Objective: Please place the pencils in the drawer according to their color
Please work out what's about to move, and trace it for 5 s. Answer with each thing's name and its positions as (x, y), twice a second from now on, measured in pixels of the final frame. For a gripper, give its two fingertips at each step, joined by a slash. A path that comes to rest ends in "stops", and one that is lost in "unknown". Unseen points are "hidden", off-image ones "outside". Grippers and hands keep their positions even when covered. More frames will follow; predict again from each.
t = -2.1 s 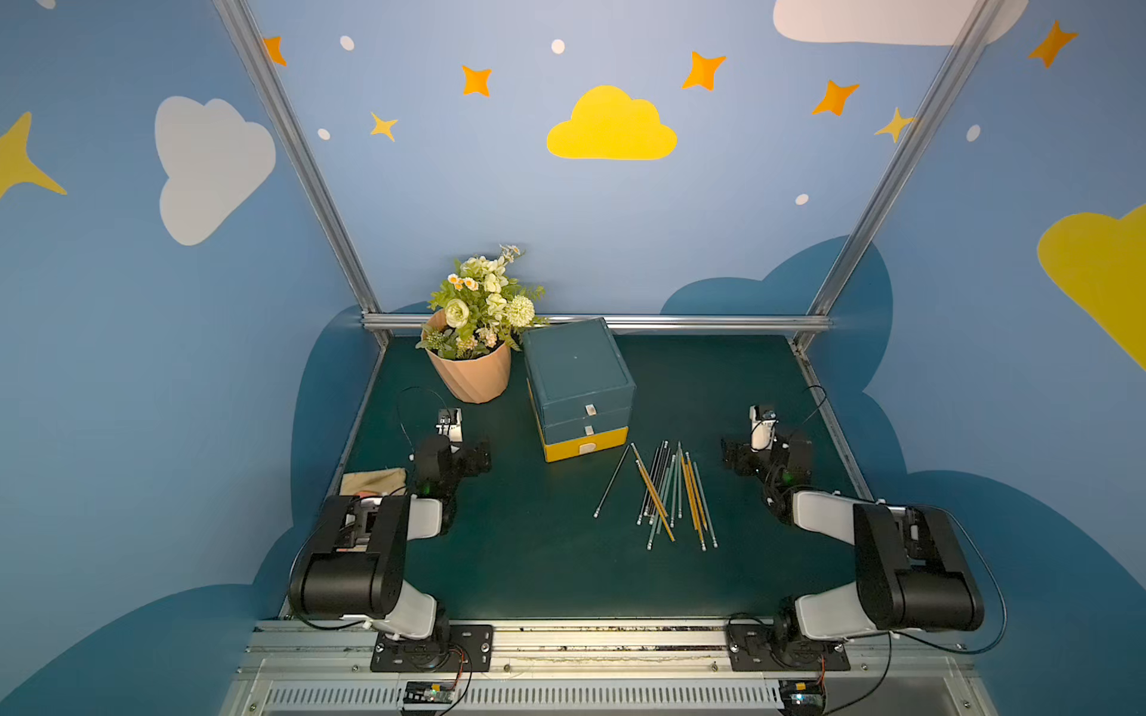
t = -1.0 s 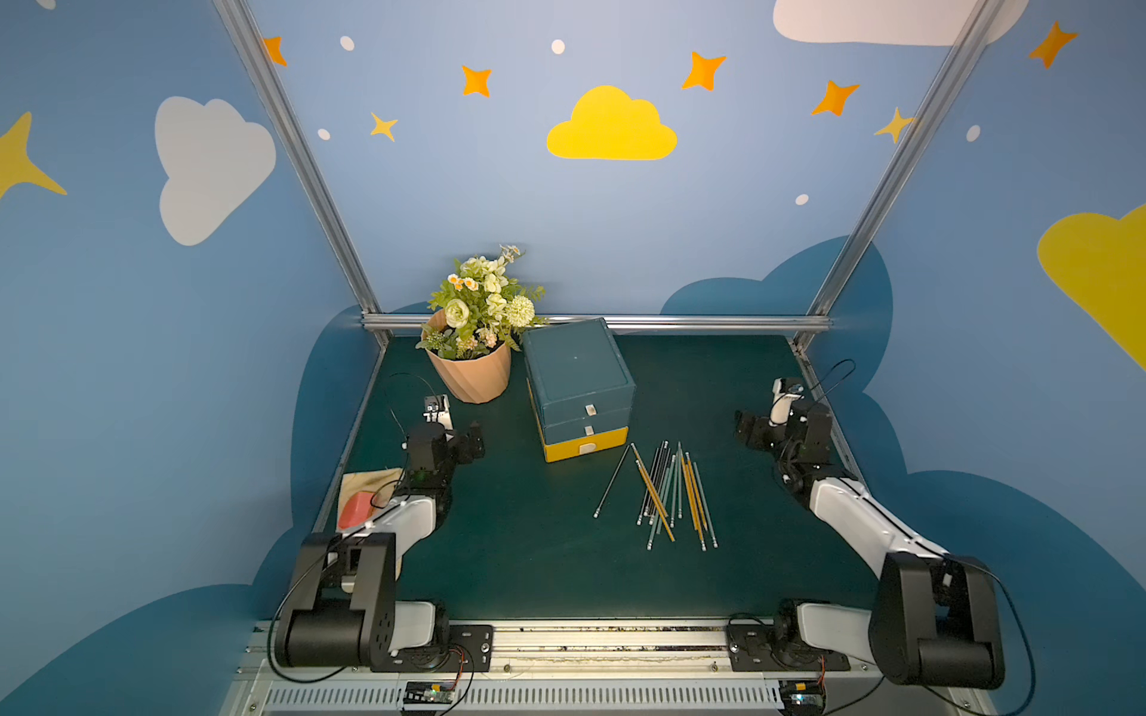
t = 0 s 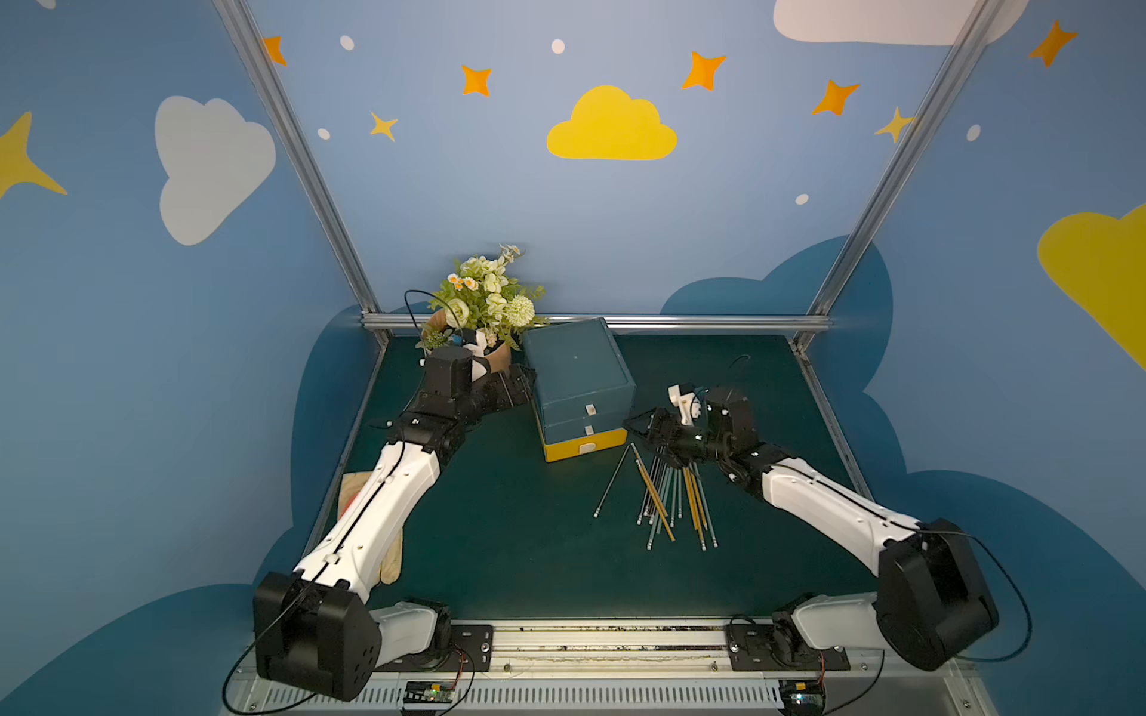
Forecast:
teal drawer with white tab: (578, 372) (577, 372) (578, 362) (577, 362) (577, 362) (581, 365) (596, 377) (606, 386) stops
left gripper: (530, 372)/(532, 392) (551, 368)/(549, 388) (566, 371)/(562, 390) (561, 347)/(559, 369) (561, 351)/(561, 371) (561, 352)/(562, 371) (562, 354)/(562, 373) (564, 354)/(564, 374) (565, 354)/(564, 373) (565, 359)/(562, 378) (566, 371)/(562, 391)
right gripper: (627, 422)/(638, 439) (607, 391)/(621, 413) (611, 356)/(623, 383) (621, 374)/(628, 397) (603, 379)/(611, 396) (610, 386)/(612, 391) (625, 402)/(626, 406) (635, 413)/(638, 420) (645, 431)/(650, 440) (652, 464)/(660, 475) (649, 497)/(659, 505)

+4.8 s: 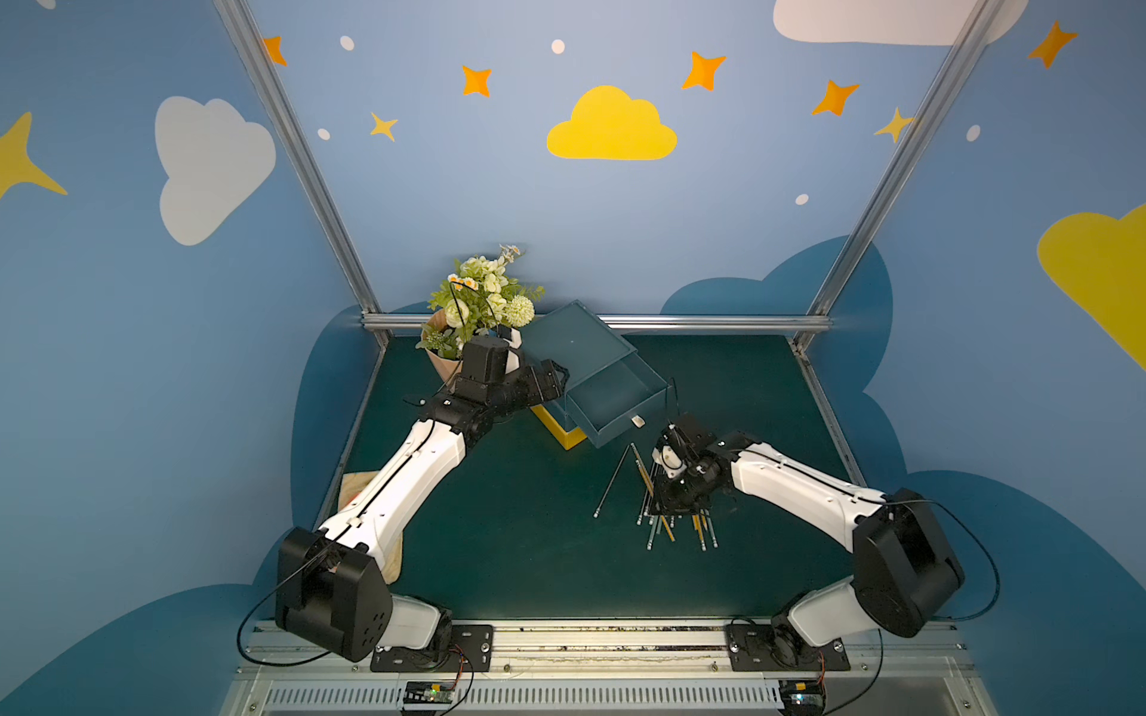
yellow pencil: (655, 499) (655, 499) (655, 499) (654, 499) (652, 499) (656, 494) (686, 485) (674, 426) (647, 379) (622, 372) (609, 388)
right gripper: (650, 499)/(659, 508) (647, 492)/(659, 498) (646, 495)/(659, 499) (646, 497)/(657, 501) (648, 499)/(654, 501) (654, 495)/(658, 497) (684, 490)/(688, 494) (672, 430)/(673, 436) (646, 382)/(646, 388) (622, 373)/(622, 379) (606, 390)/(608, 395)

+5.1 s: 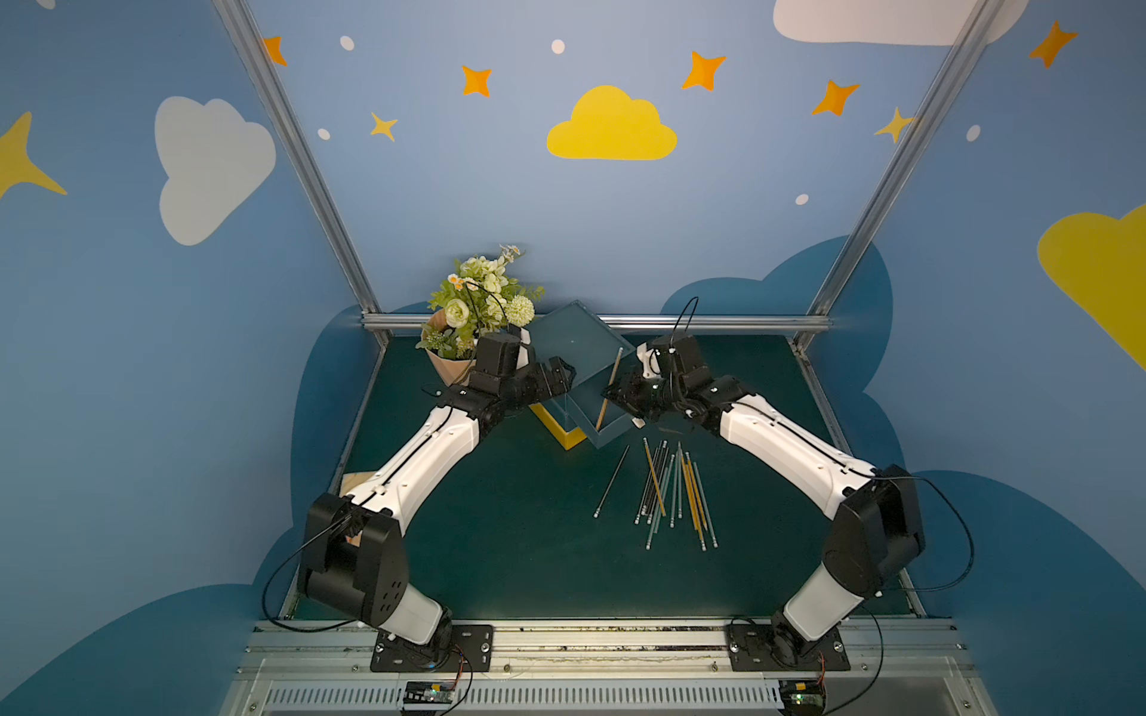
yellow pencil: (654, 478) (654, 478) (654, 478) (654, 478) (654, 478) (654, 478) (654, 477) (669, 472) (707, 451) (661, 391) (628, 367)
right gripper: (605, 390)/(607, 396) (611, 381)/(618, 394) (657, 447)/(664, 460) (653, 477)/(663, 484) (650, 487)/(660, 492) (649, 487)/(659, 491) (651, 487)/(658, 489) (669, 481)/(673, 484) (705, 465)/(707, 471) (658, 404)/(658, 410) (623, 379)/(625, 385)

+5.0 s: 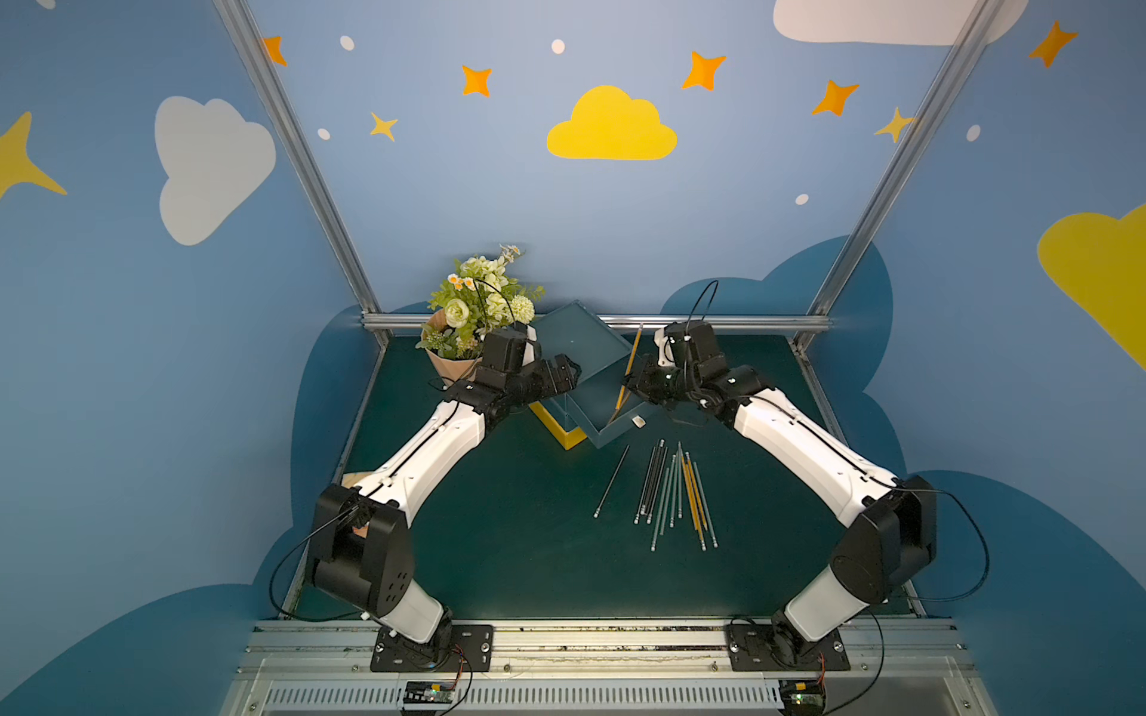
yellow pencil: (628, 367) (615, 383) (618, 398) stops
yellow pencil: (689, 490) (689, 490) (689, 490) (689, 490) (689, 490) (689, 490) (689, 490) (689, 490) (690, 488) (692, 478) (712, 443)
right gripper: (623, 379)/(625, 385) (607, 388)/(611, 396) (613, 395)/(622, 408) (657, 420)/(665, 434) (682, 483)/(692, 493) (683, 511)/(695, 516) (686, 506)/(698, 510) (686, 505)/(696, 508) (690, 505)/(695, 507) (691, 496)/(696, 498) (707, 465)/(711, 470)

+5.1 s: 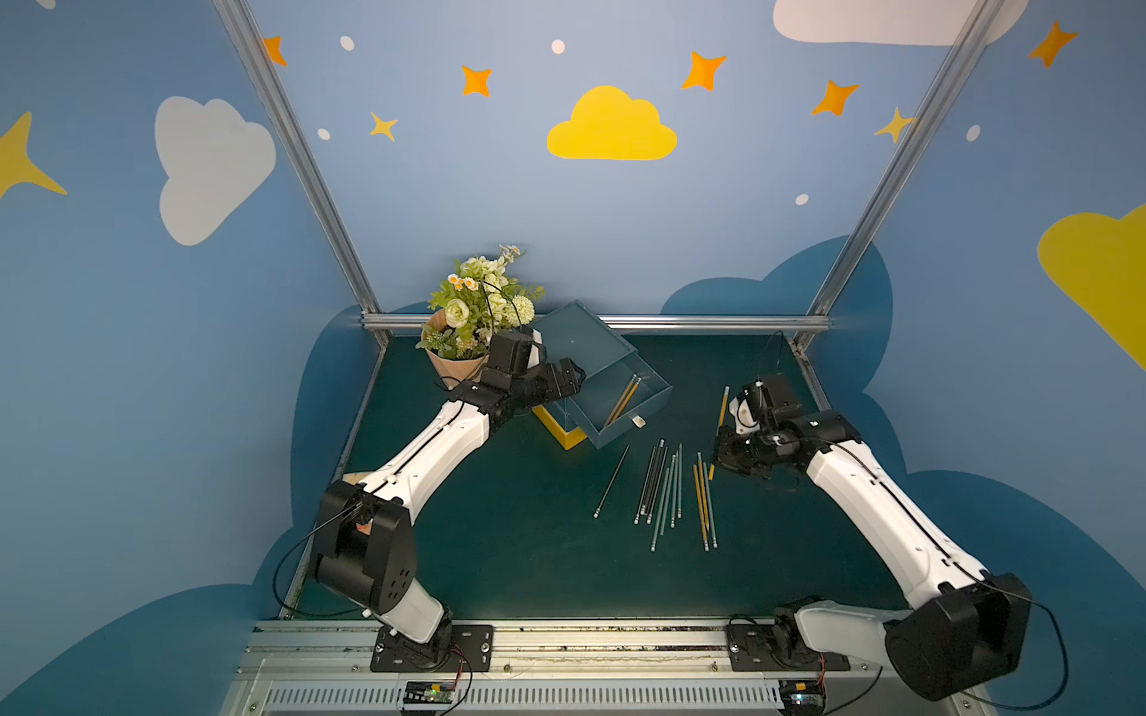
yellow pencil: (718, 433) (684, 360) (630, 369) (611, 378) (616, 400) stops
right gripper: (713, 456)/(716, 462) (677, 390)/(679, 396) (621, 387)/(623, 392) (602, 397)/(604, 402) (609, 398)/(618, 409) (659, 426)/(669, 437) (688, 500)/(700, 508) (687, 513)/(701, 517) (693, 511)/(706, 513) (696, 509)/(703, 511) (696, 492)/(701, 495)

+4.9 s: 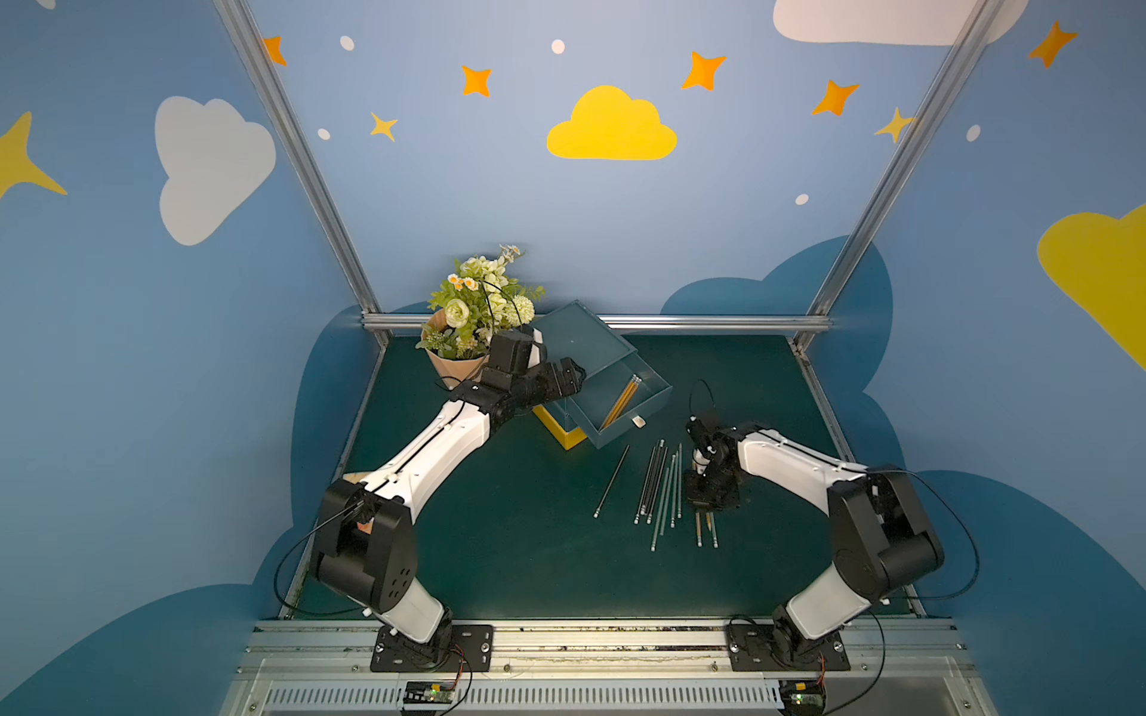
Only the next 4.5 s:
yellow pencil: (698, 501) (702, 442) (671, 369) (628, 362) (611, 383) (612, 397) stops
right gripper: (695, 503)/(700, 505) (700, 449)/(704, 455) (670, 374)/(671, 379) (623, 367)/(625, 372) (605, 388)/(607, 394) (605, 385)/(614, 396) (665, 442)/(674, 454) (691, 471)/(701, 481) (693, 480)/(705, 487) (696, 489)/(708, 493)

